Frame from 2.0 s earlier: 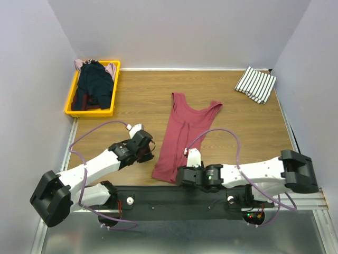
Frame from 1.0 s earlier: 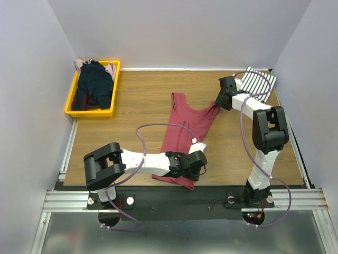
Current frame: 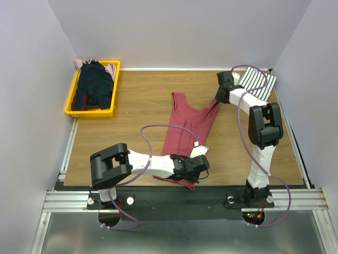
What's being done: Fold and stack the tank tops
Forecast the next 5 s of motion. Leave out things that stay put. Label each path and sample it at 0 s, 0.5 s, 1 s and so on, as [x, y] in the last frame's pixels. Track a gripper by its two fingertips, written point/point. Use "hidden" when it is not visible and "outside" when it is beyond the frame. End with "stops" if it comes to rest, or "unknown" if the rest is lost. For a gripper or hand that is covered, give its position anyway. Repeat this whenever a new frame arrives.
robot's left gripper: [196, 178]/[196, 178] [197, 181]/[197, 181] [197, 182]/[197, 182] [197, 180]/[202, 182] [188, 164]/[192, 165] [161, 160]/[163, 159] [162, 165]/[163, 164] stops
robot's right gripper: [221, 99]/[221, 99] [216, 98]/[216, 98] [215, 101]/[218, 101] [212, 98]/[220, 99] [208, 96]/[214, 98] [175, 93]/[181, 93] [173, 97]/[179, 97] [172, 99]/[178, 99] [175, 98]/[175, 98] [183, 95]/[183, 95] [181, 97]/[182, 98]

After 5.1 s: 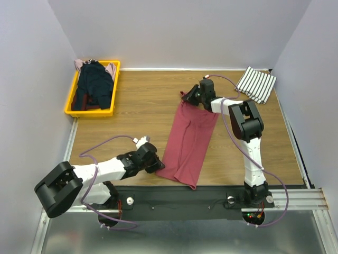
maroon tank top: [189, 140] [189, 140] [189, 141] [187, 143] [186, 145] [185, 146] [185, 146] [184, 141] [184, 135] [186, 130] [186, 129]
robot's left gripper: [163, 166]/[163, 166] [163, 166]/[163, 166] [161, 168]/[161, 168] [155, 166]/[160, 164] [163, 150]/[168, 149] [165, 151]/[169, 151] [165, 151]/[170, 151] [165, 151]/[169, 151] [164, 151]/[168, 150] [160, 164]/[165, 162] [162, 166]/[168, 163]
robot's right gripper: [182, 98]/[183, 98] [183, 93]/[184, 94] [179, 90]/[181, 91] [188, 83]/[195, 87] [189, 131]/[199, 133] [192, 130]/[204, 134] [185, 127]/[198, 132] [182, 124]/[194, 126] [182, 113]/[196, 113] [194, 119]/[209, 120] [205, 156]/[217, 159]

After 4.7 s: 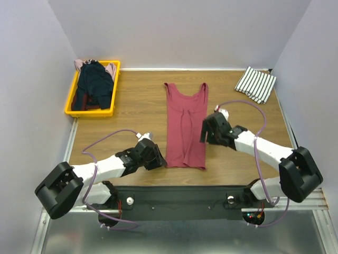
maroon tank top: [186, 129] [186, 129] [186, 129] [186, 129] [186, 129] [188, 136] [189, 143] [190, 134] [190, 130] [190, 127] [191, 125]
robot's left gripper: [161, 165]/[167, 163] [162, 165]/[168, 162] [163, 166]/[169, 164] [166, 165]/[172, 162] [168, 164]/[169, 164] [171, 173]/[171, 173] [170, 179]/[170, 179] [169, 154]/[169, 154] [173, 138]/[173, 138] [173, 123]/[173, 123] [171, 123]/[175, 121]
robot's right gripper: [201, 138]/[215, 140] [204, 159]/[215, 163] [199, 163]/[206, 167] [197, 165]/[204, 169] [201, 165]/[202, 166] [206, 173]/[207, 173] [203, 181]/[204, 181] [205, 156]/[206, 156] [207, 137]/[207, 137] [207, 122]/[207, 122] [203, 120]/[209, 122]

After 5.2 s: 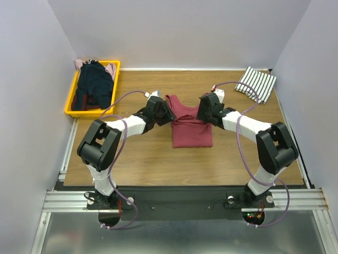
maroon tank top: [191, 124] [191, 124] [191, 124] [192, 124] [194, 123] [195, 123] [195, 124] [194, 127] [192, 135] [187, 140] [186, 139]
robot's left gripper: [170, 119]/[176, 116] [174, 116]/[176, 116] [181, 121]/[182, 120] [177, 114]/[177, 114] [174, 113]/[178, 111] [192, 122]/[195, 122] [196, 137]/[197, 137] [194, 141]/[195, 140] [189, 151]/[189, 151] [168, 153]/[169, 153] [165, 152]/[166, 152]
robot's right gripper: [200, 115]/[212, 118] [205, 119]/[210, 120] [201, 117]/[205, 118] [203, 115]/[207, 116] [203, 110]/[211, 113] [196, 112]/[204, 113] [194, 114]/[201, 115] [195, 112]/[202, 112] [189, 119]/[197, 119] [188, 127]/[195, 126] [183, 133]/[189, 132]

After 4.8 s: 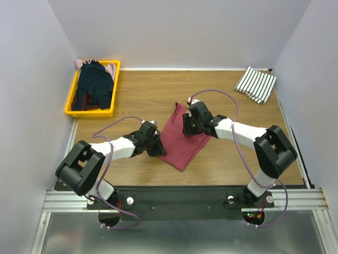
maroon tank top: [186, 139] [186, 139] [186, 139] [186, 139] [184, 139] [184, 139] [184, 139] [184, 139] [175, 142] [160, 146] [154, 148]
robot's left gripper: [165, 153]/[166, 153] [165, 152]/[167, 152] [165, 154]/[166, 153] [164, 153]/[167, 152] [151, 145]/[159, 141] [147, 153]/[155, 147] [149, 149]/[155, 145] [152, 147]/[153, 147] [140, 138]/[140, 138] [126, 118]/[126, 118] [147, 115]/[147, 115]
robot's right gripper: [183, 132]/[190, 131] [186, 133]/[187, 133] [190, 131]/[191, 131] [190, 129]/[198, 129] [175, 163]/[183, 158] [173, 173]/[181, 166] [177, 171]/[184, 164] [181, 168]/[182, 168] [158, 172]/[158, 172] [125, 169]/[125, 169] [142, 162]/[142, 162]

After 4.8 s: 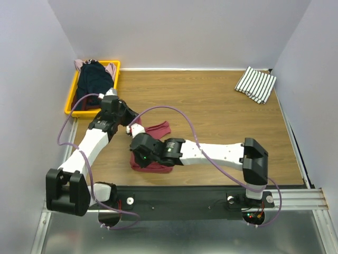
maroon tank top: [150, 148] [160, 148] [170, 147] [169, 145] [156, 142] [154, 142] [166, 142] [172, 141] [173, 140] [174, 139] [177, 139]
robot's left gripper: [137, 115]/[137, 115] [160, 113]/[160, 113] [172, 115]/[172, 115] [162, 112]/[162, 112] [135, 108]/[135, 108] [152, 107]/[152, 107] [176, 117]/[176, 117] [181, 113]/[186, 111] [162, 110]/[166, 108] [159, 124]/[163, 123] [164, 139]/[167, 137]
robot's right gripper: [135, 163]/[135, 163] [153, 160]/[153, 160] [167, 160]/[168, 160] [156, 157]/[156, 157] [131, 154]/[131, 154] [139, 151]/[139, 151] [173, 160]/[173, 159] [186, 166]/[193, 166] [181, 148]/[192, 149] [193, 143]/[197, 144] [182, 119]/[186, 119]

